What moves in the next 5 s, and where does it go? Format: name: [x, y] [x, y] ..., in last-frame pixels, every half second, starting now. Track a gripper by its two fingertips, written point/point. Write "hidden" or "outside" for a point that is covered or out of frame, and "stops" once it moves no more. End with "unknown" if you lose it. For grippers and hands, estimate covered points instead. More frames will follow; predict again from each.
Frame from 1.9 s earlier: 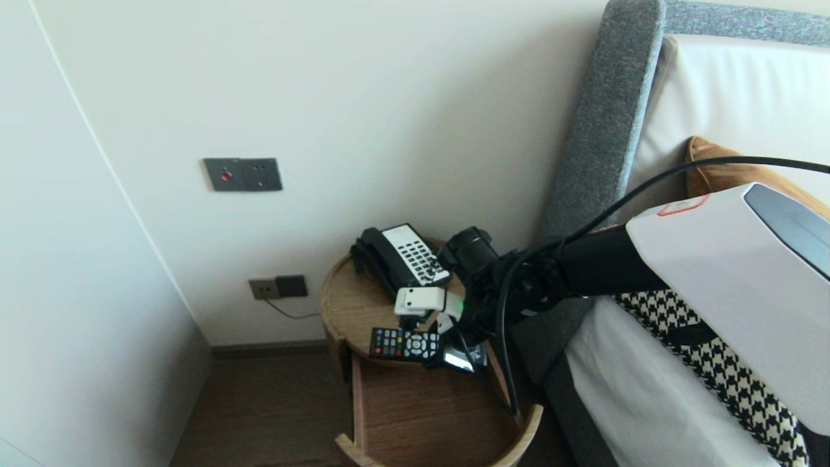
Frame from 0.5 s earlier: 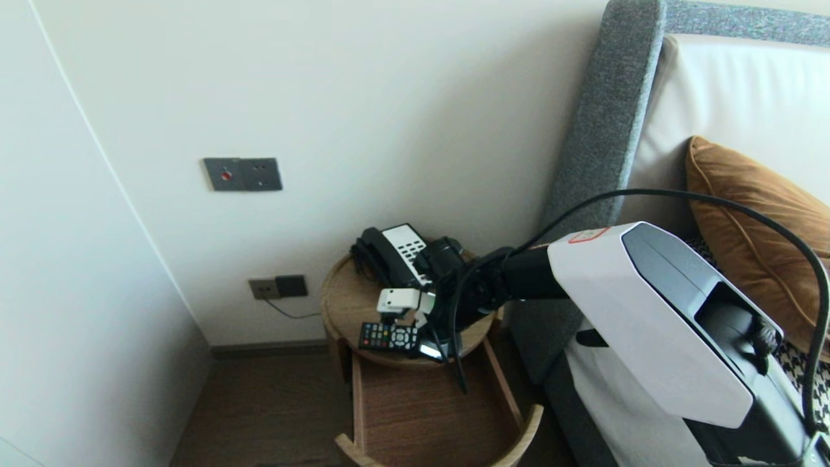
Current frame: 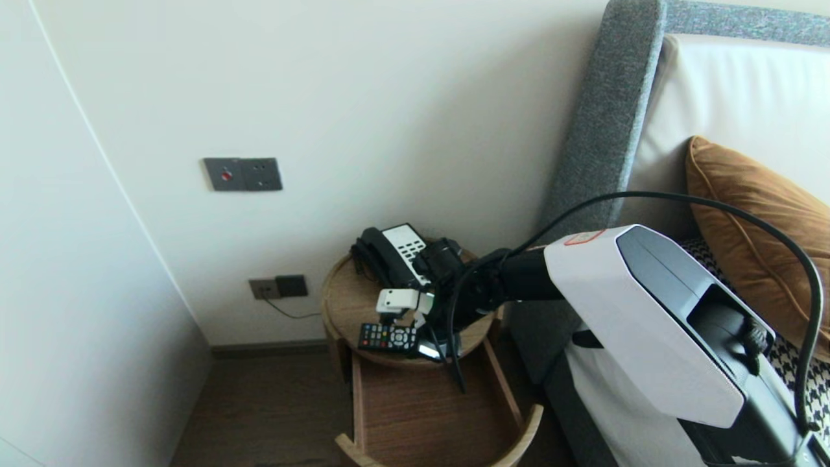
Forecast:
robot's right gripper: [406, 358]/[410, 333] [406, 358]/[410, 332] [405, 361]/[412, 320] [406, 346]/[419, 297] [428, 330]/[452, 284] [497, 310]/[507, 299] [553, 354]/[554, 353] [571, 410]/[573, 409] [558, 449]/[560, 448] [542, 463]/[543, 462] [528, 445]/[529, 444]

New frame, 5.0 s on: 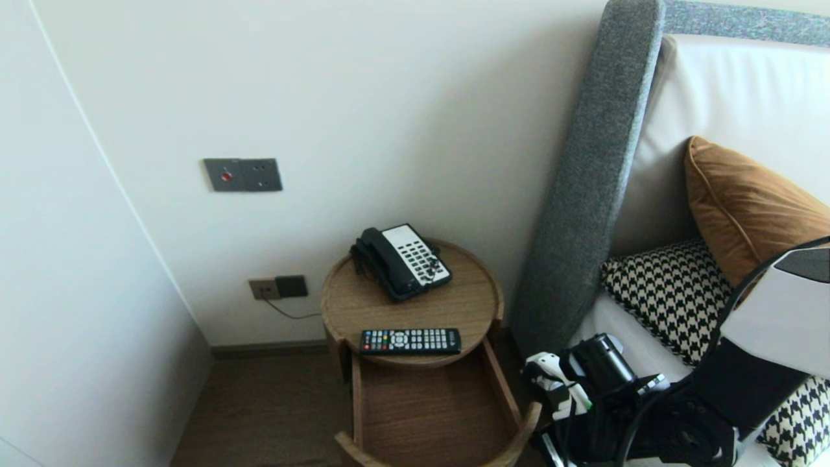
wooden drawer with curved front: [433, 415] [427, 394] [419, 370] [414, 356] [411, 349] stops
robot's right gripper: [528, 445]/[529, 444] [512, 422]/[513, 421] [492, 389]/[493, 388] [480, 365]/[482, 365] [478, 357]/[480, 357] [491, 371]/[493, 371] [526, 367]/[528, 367] [593, 352]/[595, 352] [651, 360]/[654, 360] [704, 414]/[706, 414] outside

